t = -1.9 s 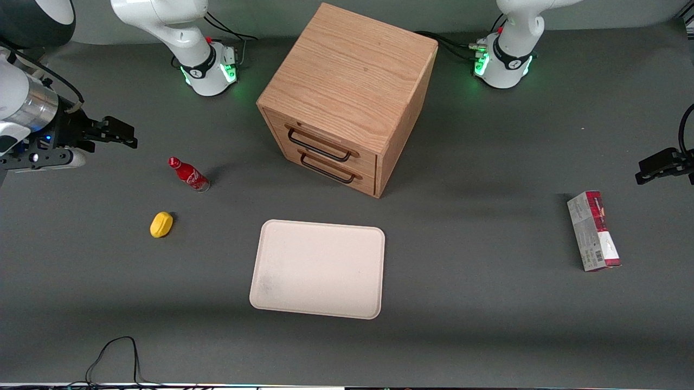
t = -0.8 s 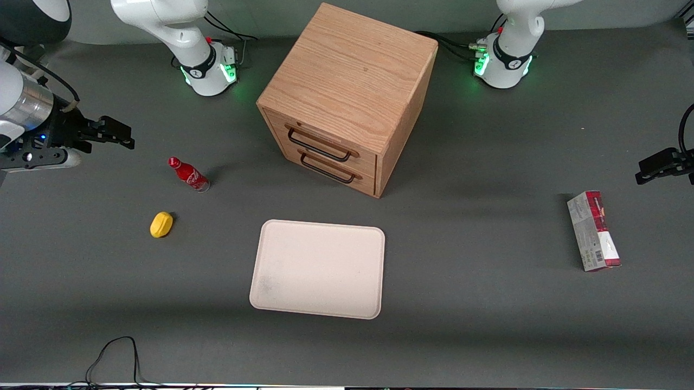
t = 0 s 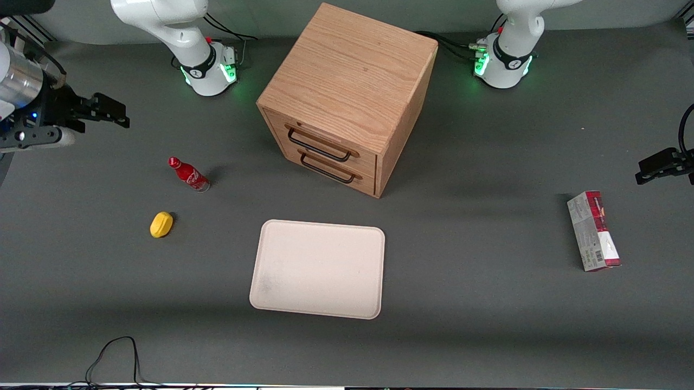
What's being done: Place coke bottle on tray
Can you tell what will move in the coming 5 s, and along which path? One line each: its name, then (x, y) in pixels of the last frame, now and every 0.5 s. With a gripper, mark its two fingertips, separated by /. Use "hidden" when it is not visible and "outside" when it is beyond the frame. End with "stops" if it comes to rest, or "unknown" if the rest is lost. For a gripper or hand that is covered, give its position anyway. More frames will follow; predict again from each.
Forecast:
red coke bottle: (190, 175) (190, 175) (190, 175) (190, 175) (190, 175) (190, 175) (190, 175) (190, 176) (190, 177) (189, 177) (158, 165)
gripper: (87, 130)/(127, 125) (85, 99)/(126, 94) (111, 125)/(148, 121) (144, 149)/(175, 147) (156, 157)/(185, 155) (162, 163)/(191, 161) (164, 164)/(193, 162) (166, 165)/(190, 163) (173, 165)/(183, 165) (171, 166)/(180, 165) (134, 155)/(145, 154)

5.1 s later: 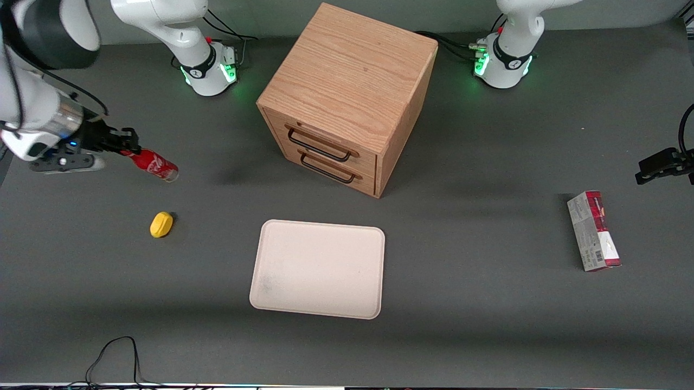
red coke bottle: (153, 164) (135, 177) (184, 218) (239, 259) (256, 276) stops
gripper: (127, 152)/(138, 151) (104, 165)/(117, 165) (157, 211)/(169, 213) (219, 254)/(230, 257) (241, 274)/(251, 277) (242, 276)/(252, 279) (233, 273)/(263, 281) (224, 268)/(256, 276) (162, 241)/(198, 243) (118, 200)/(156, 196) (123, 187)/(161, 183)

